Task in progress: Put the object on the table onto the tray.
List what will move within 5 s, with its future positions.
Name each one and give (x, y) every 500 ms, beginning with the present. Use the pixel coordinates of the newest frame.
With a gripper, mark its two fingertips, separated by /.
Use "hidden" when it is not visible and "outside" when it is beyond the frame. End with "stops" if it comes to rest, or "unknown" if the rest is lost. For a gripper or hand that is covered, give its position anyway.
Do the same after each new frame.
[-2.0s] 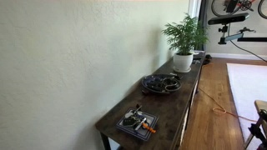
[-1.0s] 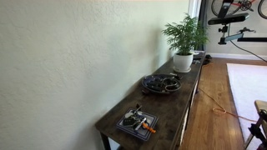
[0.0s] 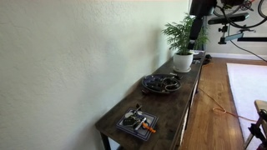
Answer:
gripper: (192, 44)/(190, 49) (191, 45)/(190, 49) (183, 55)/(181, 61) (170, 64)/(168, 71) (162, 67)/(159, 75) (161, 68)/(158, 75) (159, 73)/(156, 80) (153, 76)/(151, 84) (150, 77)/(147, 85) (148, 80)/(146, 88) (144, 84)/(142, 92)

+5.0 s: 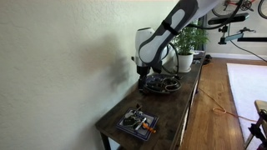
small red and black object: (146, 91) (146, 91) (146, 91) (146, 91) (146, 91) (146, 91) (146, 91) (146, 91) (147, 92) (149, 93) (151, 94)
gripper: (144, 84)/(142, 92) (141, 87)/(139, 95) (141, 86)/(139, 93) (141, 87)/(140, 95) (140, 89)/(138, 96) (140, 89)/(139, 97) (140, 86)/(139, 94) (141, 86)/(140, 94) (142, 88)/(141, 96) (143, 92)/(142, 100) (145, 94)/(145, 103)

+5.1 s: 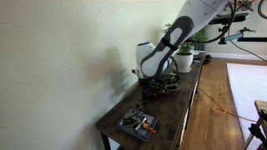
small red and black object: (151, 95) (152, 95) (152, 95) (152, 95) (152, 95) (152, 95) (152, 95) (153, 96) (155, 97) (153, 95) (155, 88)
gripper: (146, 95)/(145, 103) (145, 97)/(145, 106) (144, 94)/(144, 103) (144, 89)/(144, 98) (147, 90)/(146, 98) (148, 93)/(148, 101) (148, 93)/(148, 101) (150, 95)/(150, 101) (153, 96)/(153, 101) (150, 95)/(150, 99) (149, 84)/(149, 88)

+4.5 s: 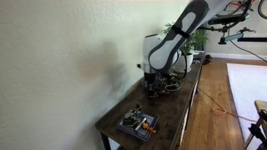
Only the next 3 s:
small red and black object: (153, 95) (155, 88) (156, 81) (158, 75) (156, 78) (155, 80) (155, 81)
gripper: (150, 95)/(151, 99) (149, 85)/(149, 89) (154, 75)/(154, 78) (156, 74)/(156, 78) (155, 78)/(155, 81) (154, 77)/(154, 83) (155, 73)/(154, 80)

